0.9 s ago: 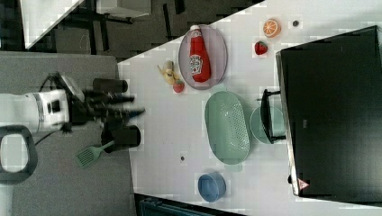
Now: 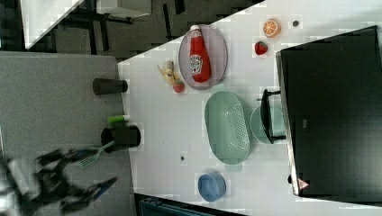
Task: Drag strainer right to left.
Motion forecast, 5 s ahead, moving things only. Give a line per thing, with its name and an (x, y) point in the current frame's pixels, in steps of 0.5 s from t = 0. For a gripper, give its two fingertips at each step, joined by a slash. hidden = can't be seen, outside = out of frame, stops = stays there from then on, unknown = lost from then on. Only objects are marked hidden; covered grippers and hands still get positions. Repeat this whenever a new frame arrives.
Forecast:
green oval strainer: (227, 128) (227, 128) (227, 128) (224, 128) (219, 129) (208, 133) (195, 134) (185, 134) (177, 136) (170, 138) (165, 137)
robot gripper: (98, 152)/(117, 178) (163, 137)/(175, 162) (224, 121)/(228, 145) (222, 118)/(225, 142) (219, 121)/(221, 143) (208, 124)/(209, 146) (194, 124)/(195, 145) (183, 124)/(185, 144) (175, 127)/(176, 147) (166, 128)/(168, 148) (163, 127)/(165, 147)

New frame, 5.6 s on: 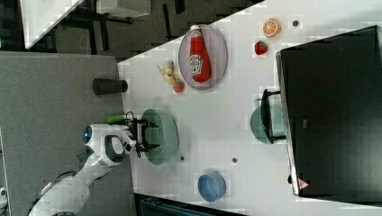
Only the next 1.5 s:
robot gripper: (159, 126)/(161, 146) (149, 116)/(160, 139) (139, 105)/(159, 132) (134, 98)/(159, 128)

